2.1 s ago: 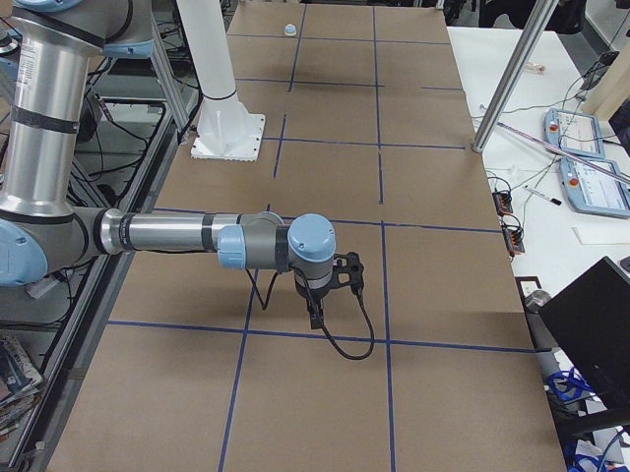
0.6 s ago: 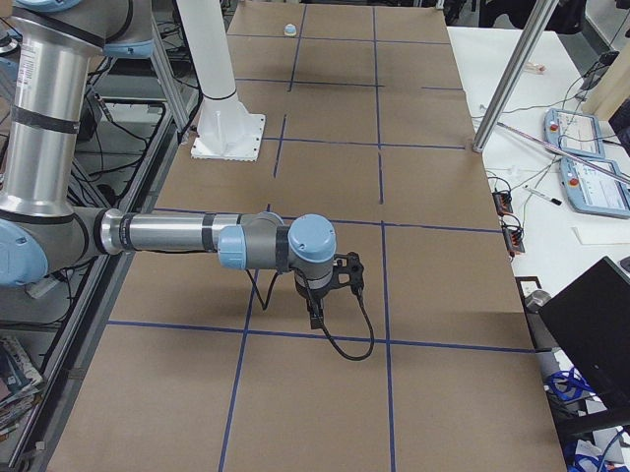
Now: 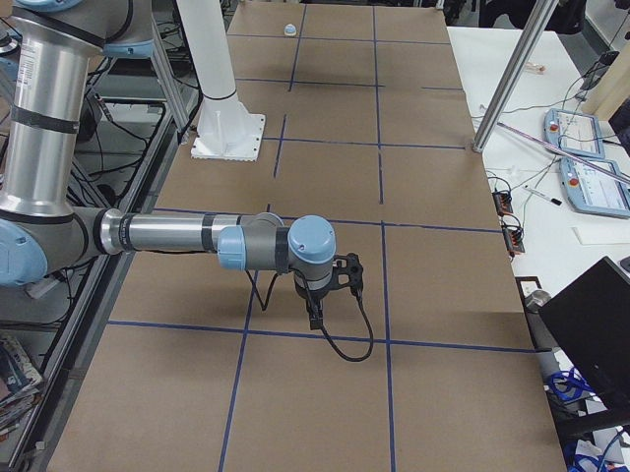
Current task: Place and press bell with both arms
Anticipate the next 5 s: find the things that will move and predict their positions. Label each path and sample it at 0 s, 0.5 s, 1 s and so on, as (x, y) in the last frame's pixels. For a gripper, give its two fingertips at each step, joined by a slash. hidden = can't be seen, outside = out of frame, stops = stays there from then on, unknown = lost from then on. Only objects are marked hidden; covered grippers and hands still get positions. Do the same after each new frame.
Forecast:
small blue bell: (290, 30) (290, 30) (290, 30) (290, 30) (290, 30) (290, 30) (290, 30) (294, 32) (299, 34) (304, 38) (318, 67)
robot's left gripper: outside/(341, 1) outside/(338, 4) (324, 11)/(320, 19) (304, 20)/(300, 27) (296, 23)/(291, 31) (295, 27)/(289, 34) (294, 30)/(289, 37) (293, 30)/(287, 37) (294, 35)/(291, 39) (309, 43)/(306, 46) (321, 72)/(320, 77)

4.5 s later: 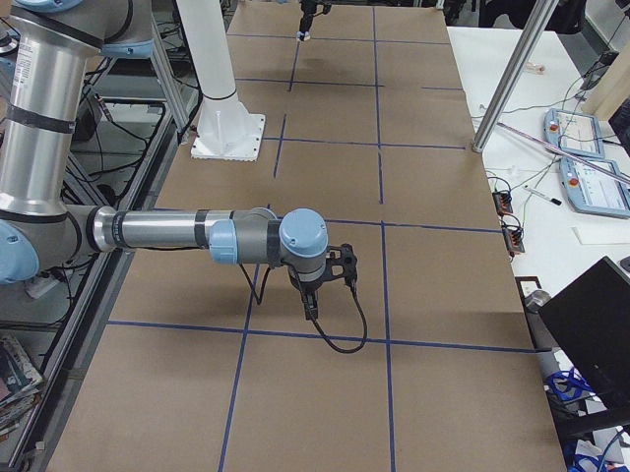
small blue bell: (303, 35) (317, 65) (331, 94) (343, 120) (350, 135) (352, 139) hidden hidden hidden (356, 141) (356, 141)
robot's left gripper: (307, 41)/(304, 45) (320, 69)/(319, 73) (332, 100)/(333, 108) (346, 125)/(349, 135) (351, 136)/(354, 146) (355, 137)/(358, 147) (367, 125)/(372, 138) (370, 103)/(375, 112) (367, 66)/(370, 73) (359, 45)/(360, 51) (356, 40)/(357, 47)
robot's right gripper: (307, 278)/(311, 312) (307, 279)/(310, 313) (307, 275)/(311, 309) (306, 274)/(310, 308) (306, 271)/(310, 305) (306, 271)/(310, 305) (307, 264)/(312, 297) (337, 232)/(341, 264) (369, 167)/(370, 194) (362, 125)/(361, 144) (355, 125)/(353, 130)

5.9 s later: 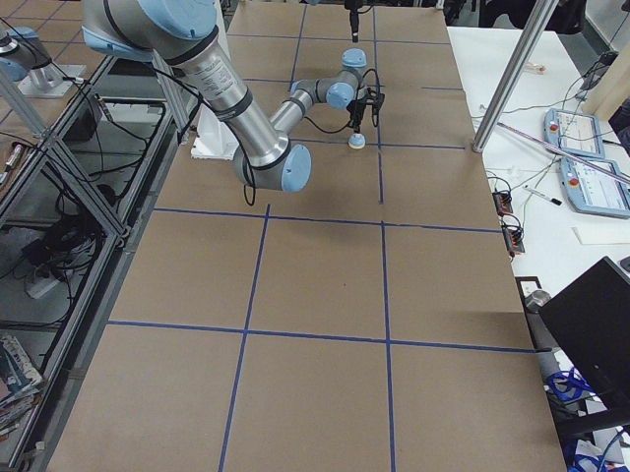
robot's left gripper: (354, 39)/(355, 45) (354, 38)/(355, 44) (354, 38)/(354, 44) (353, 34)/(352, 42) (355, 18)/(350, 27) outside/(346, 8) outside/(341, 0) outside outside outside outside
robot's right gripper: (356, 134)/(356, 134) (358, 137)/(358, 137) (364, 127)/(364, 127) (364, 152)/(363, 159) (356, 197)/(356, 222) (328, 255)/(332, 286) (312, 285)/(317, 318) (313, 288)/(320, 321) stops

